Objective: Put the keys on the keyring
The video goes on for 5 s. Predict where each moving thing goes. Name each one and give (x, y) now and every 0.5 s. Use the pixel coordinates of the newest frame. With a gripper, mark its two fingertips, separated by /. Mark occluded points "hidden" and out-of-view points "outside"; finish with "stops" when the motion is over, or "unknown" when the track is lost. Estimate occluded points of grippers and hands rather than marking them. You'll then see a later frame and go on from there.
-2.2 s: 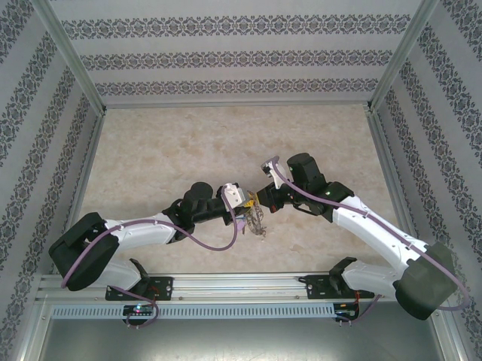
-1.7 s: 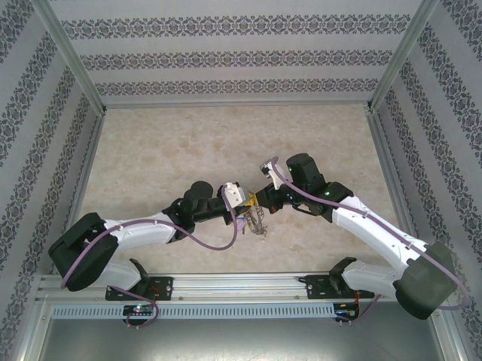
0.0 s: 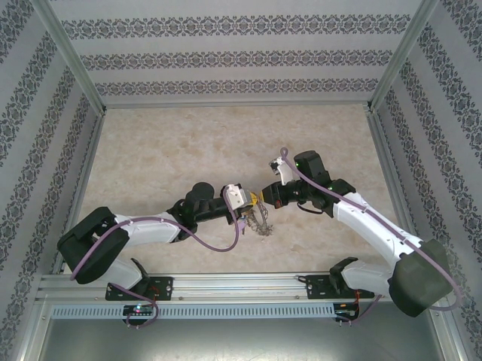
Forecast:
metal keyring disc with tagged keys: (257, 214) (256, 213) (254, 211) (254, 212) (254, 213) (255, 214) (255, 214) (255, 214) (257, 214) (260, 217) (265, 221)
robot's left gripper: (256, 199)/(256, 199) (256, 198)/(256, 198) (253, 197)/(253, 197) (252, 197)/(252, 197) (254, 199)/(254, 199) (253, 199)/(253, 199) (254, 199)/(254, 199) (254, 199)/(254, 199) (253, 193)/(255, 200) (246, 182)/(253, 194) (244, 182)/(250, 193)
robot's right gripper: (261, 195)/(261, 195) (257, 197)/(258, 196) (258, 195)/(258, 195) (259, 195)/(260, 195) (255, 198)/(255, 198) (259, 196)/(259, 196) (256, 197)/(256, 197) (260, 195)/(260, 195) (261, 193)/(261, 193) (278, 201)/(278, 201) (295, 209)/(302, 210)

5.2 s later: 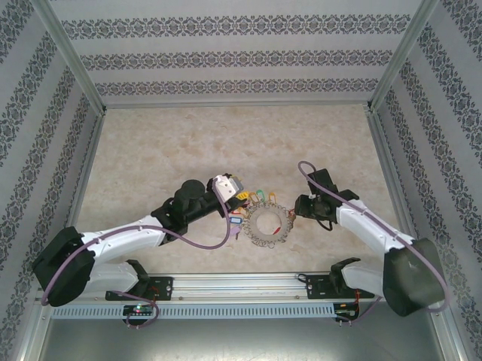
metal keyring disc with tagged keys: (267, 222) (267, 222) (267, 222) (265, 221) (256, 216) (250, 206) (245, 209) stops
robot's left gripper: (241, 181)/(248, 192) (234, 183)/(243, 194) (234, 183)/(242, 192) (233, 183)/(242, 193) (233, 183)/(242, 192) (227, 180)/(236, 188) (211, 178)/(223, 185) (170, 167)/(190, 171) (135, 174)/(163, 173) (143, 177)/(169, 178) (143, 170)/(168, 171)
robot's right gripper: (300, 208)/(310, 211) (289, 224)/(299, 227) (282, 230)/(289, 232) (279, 227)/(286, 231) (276, 217)/(276, 218) (267, 206)/(267, 206) (264, 202)/(273, 207) (304, 176)/(326, 178) (311, 171)/(333, 170) (311, 165)/(337, 165) (312, 163)/(338, 163)

